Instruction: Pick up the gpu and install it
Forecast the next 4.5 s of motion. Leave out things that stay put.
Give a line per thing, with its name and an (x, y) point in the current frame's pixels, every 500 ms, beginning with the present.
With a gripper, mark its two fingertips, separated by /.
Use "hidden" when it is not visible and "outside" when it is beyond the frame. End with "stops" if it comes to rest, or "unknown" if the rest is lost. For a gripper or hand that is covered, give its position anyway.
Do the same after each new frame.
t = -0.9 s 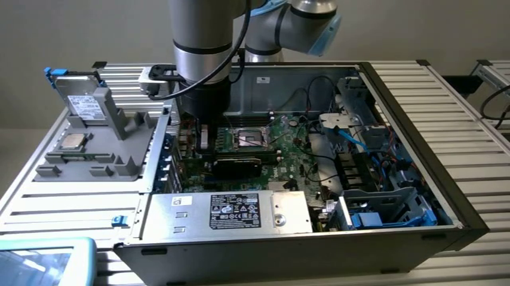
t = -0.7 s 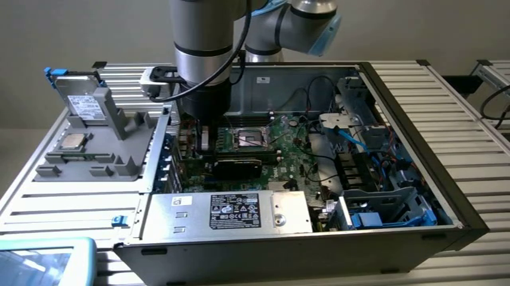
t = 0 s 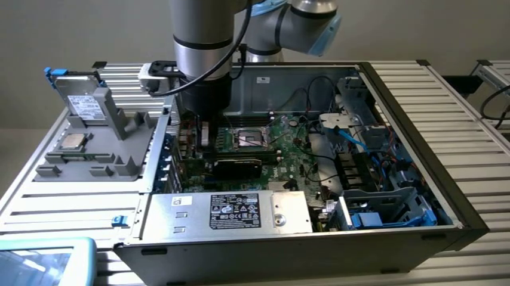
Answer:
gripper: (210, 157)/(209, 157) (217, 152)/(217, 153) (229, 152)/(229, 152) (241, 151)/(241, 152) (246, 151)/(247, 152) (249, 153)/(249, 154) (250, 155)/(250, 156) (250, 158)/(250, 158) (250, 159)/(250, 160) (250, 153)/(250, 154)

